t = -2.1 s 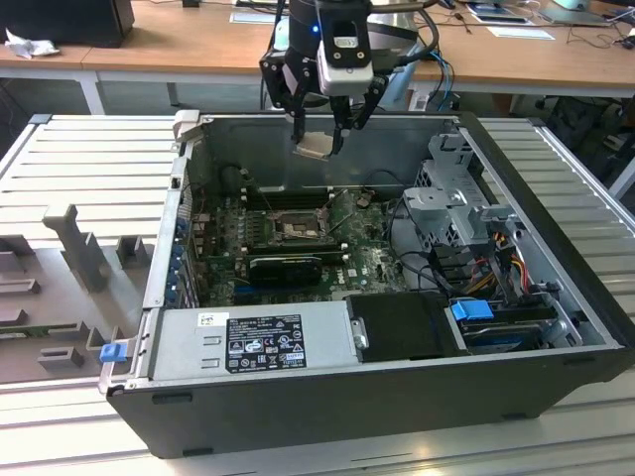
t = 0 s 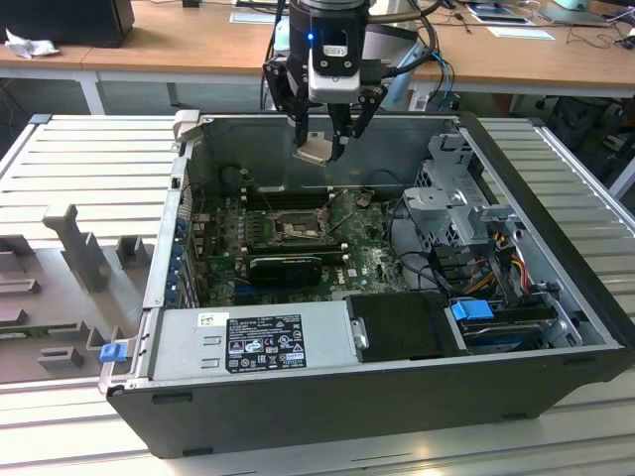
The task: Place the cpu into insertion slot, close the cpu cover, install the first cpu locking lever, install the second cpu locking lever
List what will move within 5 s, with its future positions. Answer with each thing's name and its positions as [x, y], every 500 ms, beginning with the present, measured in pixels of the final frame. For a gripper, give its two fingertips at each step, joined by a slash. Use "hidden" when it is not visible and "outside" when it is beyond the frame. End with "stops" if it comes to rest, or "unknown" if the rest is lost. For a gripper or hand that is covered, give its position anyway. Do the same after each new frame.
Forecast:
silver CPU chip: [315, 150] [315, 152] [316, 153] [316, 155] [317, 157] [317, 159] [317, 161] [318, 163] [319, 166] [319, 171] [319, 176]
gripper: [334, 157]/[304, 146] [334, 160]/[306, 147] [334, 162]/[308, 148] [334, 165]/[310, 149] [334, 168]/[313, 150] [334, 170]/[316, 151] [333, 172]/[318, 153] [332, 174]/[319, 154] [331, 177]/[322, 157] [330, 183]/[322, 162] [328, 189]/[321, 168]

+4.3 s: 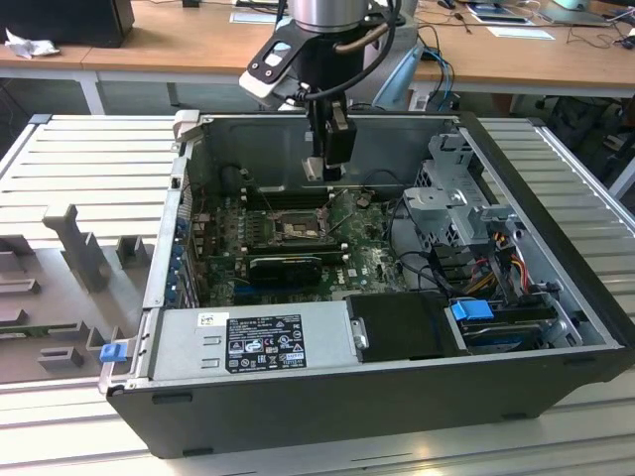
silver CPU chip: [319, 169] [319, 174] [318, 178] [318, 183] [317, 188] [314, 193] [310, 197] [307, 201] [305, 205] [304, 209] [303, 213]
gripper: [330, 180]/[322, 159] [329, 187]/[321, 166] [328, 191]/[321, 170] [327, 195]/[321, 174] [326, 201]/[320, 180] [325, 205]/[320, 184] [321, 211]/[317, 190] [314, 215]/[310, 194] [307, 219]/[304, 199] [305, 226]/[302, 206] [304, 229]/[301, 208]

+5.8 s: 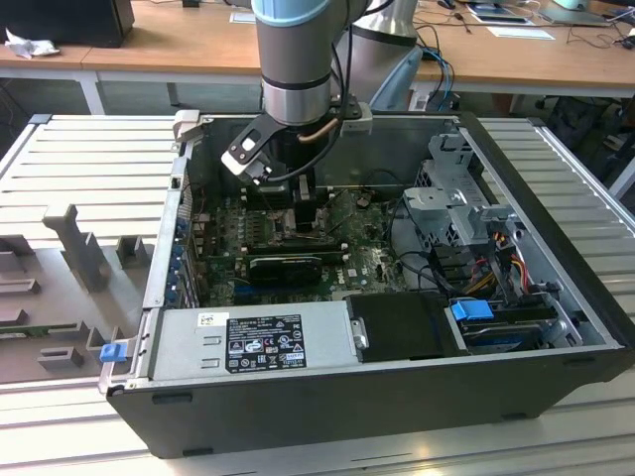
gripper: [303, 232]/[301, 212] [303, 236]/[301, 216] [302, 236]/[300, 217] [302, 236]/[300, 217] [301, 236]/[299, 217] [301, 237]/[299, 218] [301, 237]/[299, 218] [302, 238]/[299, 215] [301, 231]/[299, 212] [301, 224]/[300, 216] [300, 217]/[300, 217]

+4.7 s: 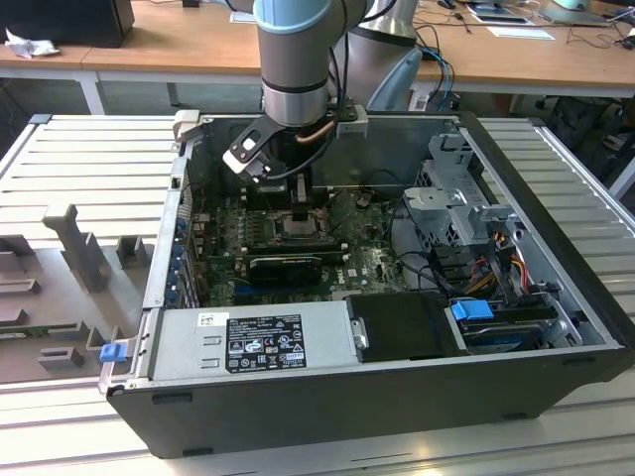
gripper: [300, 220]/[300, 218] [300, 217]/[300, 216] [300, 215]/[300, 215] [302, 215]/[302, 215] [305, 215]/[305, 215] [306, 207]/[306, 207] [308, 206]/[308, 206] [310, 205]/[310, 205] [312, 201]/[312, 200] [320, 199]/[320, 198] [329, 197]/[329, 197]

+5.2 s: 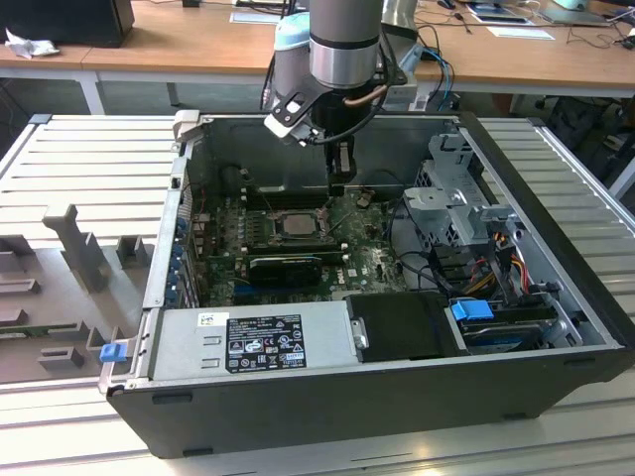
metal CPU socket cover: [336, 211] [336, 211] [336, 211] [336, 211] [336, 211] [335, 211] [332, 210] [325, 209] [319, 212] [313, 216] [308, 219]
gripper: [334, 196]/[334, 196] [342, 196]/[342, 195] [353, 195]/[352, 195] [362, 196]/[362, 195] [362, 201]/[362, 201] [361, 204]/[361, 204] [347, 205]/[347, 204] [340, 205]/[340, 204] [331, 205]/[331, 205] [328, 208]/[328, 208] [323, 212]/[323, 211]

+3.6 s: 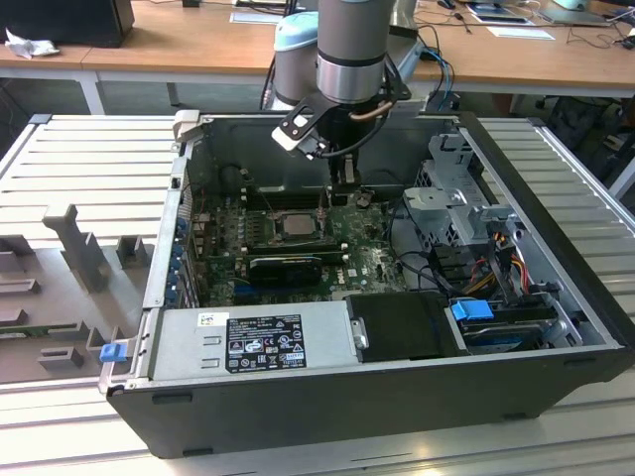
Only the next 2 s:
metal CPU socket cover: [323, 209] [318, 213] [312, 216] [306, 220] [301, 223]
gripper: [338, 205]/[338, 204] [329, 205]/[329, 205] [328, 209]/[328, 209] [319, 212]/[319, 212] [312, 212]/[311, 212]

